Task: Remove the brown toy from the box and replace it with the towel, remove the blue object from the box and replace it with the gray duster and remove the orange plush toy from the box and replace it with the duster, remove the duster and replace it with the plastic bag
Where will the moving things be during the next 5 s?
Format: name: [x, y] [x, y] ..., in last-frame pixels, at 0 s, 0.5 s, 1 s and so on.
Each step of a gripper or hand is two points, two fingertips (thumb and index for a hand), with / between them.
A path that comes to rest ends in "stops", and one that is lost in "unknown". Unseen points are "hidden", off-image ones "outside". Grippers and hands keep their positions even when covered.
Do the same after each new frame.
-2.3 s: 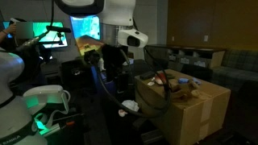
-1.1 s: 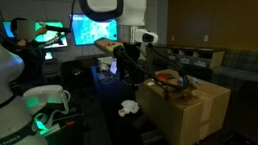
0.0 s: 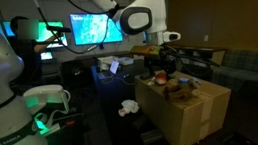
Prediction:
brown plush toy: [182, 90] [182, 90] [182, 90] [182, 90] [183, 92] [184, 92] [186, 95] [183, 103] [179, 111] hidden hidden
operator's hand: [59, 33]/[63, 35] [60, 34]/[64, 36] [61, 36]/[65, 38] [62, 37]/[65, 40] [60, 36]/[63, 39] [53, 33]/[57, 35] [40, 28]/[44, 30] [31, 31]/[36, 34] [35, 42]/[39, 45] [40, 51]/[44, 53] [38, 52]/[41, 55]
gripper: [168, 80]/[153, 76] [177, 78]/[161, 75] [185, 83]/[168, 80] [192, 92]/[175, 88] [194, 95]/[177, 92] [190, 94]/[183, 93] [189, 93]/[185, 92] [187, 97]/[182, 96] [183, 120]/[179, 117] outside outside

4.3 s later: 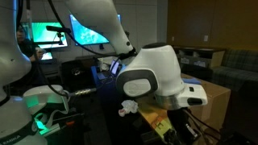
operator's hand: [41, 50]/[44, 53] [39, 52]/[42, 54] [37, 53]/[40, 56] outside [30, 51]/[34, 53] [35, 56]/[38, 58] [36, 63]/[39, 65] [35, 66]/[38, 68] [33, 64]/[37, 66] outside [30, 43]/[34, 45]
gripper: [187, 143]/[183, 140] outside outside outside outside outside outside outside outside outside outside

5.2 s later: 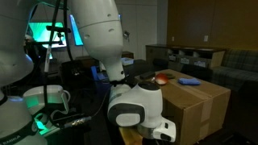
white towel: hidden hidden [181, 104] [173, 83] [176, 88] [179, 91] stops
operator's hand: [28, 38]/[32, 40] [36, 32]/[40, 34] [43, 26]/[47, 28] [53, 31]/[57, 34] [58, 36]/[61, 38] [57, 35]/[60, 38] [54, 31]/[58, 32] [62, 31]/[65, 32] [69, 31]/[73, 33] [72, 31]/[75, 33] [72, 32]/[76, 34]
gripper: outside [169, 138]/[166, 135] [178, 95]/[174, 94] [169, 75]/[166, 75] [174, 83]/[171, 82] [181, 93]/[175, 92] [186, 84]/[173, 83] [184, 70]/[171, 71] [185, 69]/[172, 69] [190, 72]/[176, 71] [189, 72]/[175, 71]

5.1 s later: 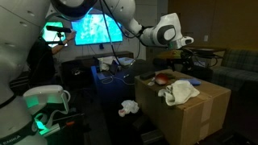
folded blue cloth: [189, 81] [189, 81] [189, 81] [189, 81] [191, 81] [192, 82] [194, 82] [196, 82] [196, 82] [196, 80] [194, 67]
operator's hand: [73, 32]/[76, 34] [73, 33]/[77, 35] [74, 34]/[77, 36] [75, 36]/[78, 38] [75, 37]/[79, 39] [75, 38]/[78, 40] [74, 39]/[78, 41] [74, 39]/[77, 41] outside outside outside
gripper: [189, 73]/[175, 71] [188, 74]/[175, 72] [186, 78]/[174, 75] [186, 80]/[174, 76] [187, 82]/[175, 78] [187, 83]/[176, 79] [191, 84]/[178, 81] [193, 86]/[183, 83] [190, 85]/[187, 84] [189, 83]/[187, 83] [188, 70]/[186, 69]

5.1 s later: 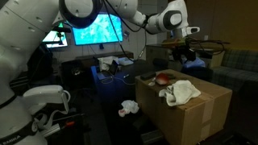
folded blue cloth: [194, 63] [184, 57] [167, 71] [143, 101] [130, 131] [131, 142] hidden hidden hidden hidden hidden
operator's hand: outside outside outside [31, 49]/[34, 51] [33, 53]/[36, 56] [36, 59]/[39, 61] [37, 59]/[40, 61] [38, 58]/[41, 60] [40, 58]/[44, 60] [42, 58]/[46, 60] [43, 60]/[46, 62]
gripper: [186, 66]/[184, 66] [177, 59]/[175, 59] [161, 66]/[160, 66] [135, 97]/[133, 96] [117, 133]/[116, 131] outside outside outside outside/[140, 132] [146, 136]/[138, 124] [145, 137]/[136, 125]

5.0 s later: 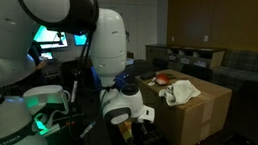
gripper: [145, 137]/[136, 125] [145, 139]/[137, 126] [147, 138]/[138, 126] [148, 137]/[139, 125] [151, 139]/[141, 127] [153, 141]/[143, 129] [153, 138]/[142, 127] [154, 137]/[142, 127] [157, 139]/[145, 129] [155, 142]/[143, 132] outside/[144, 135]

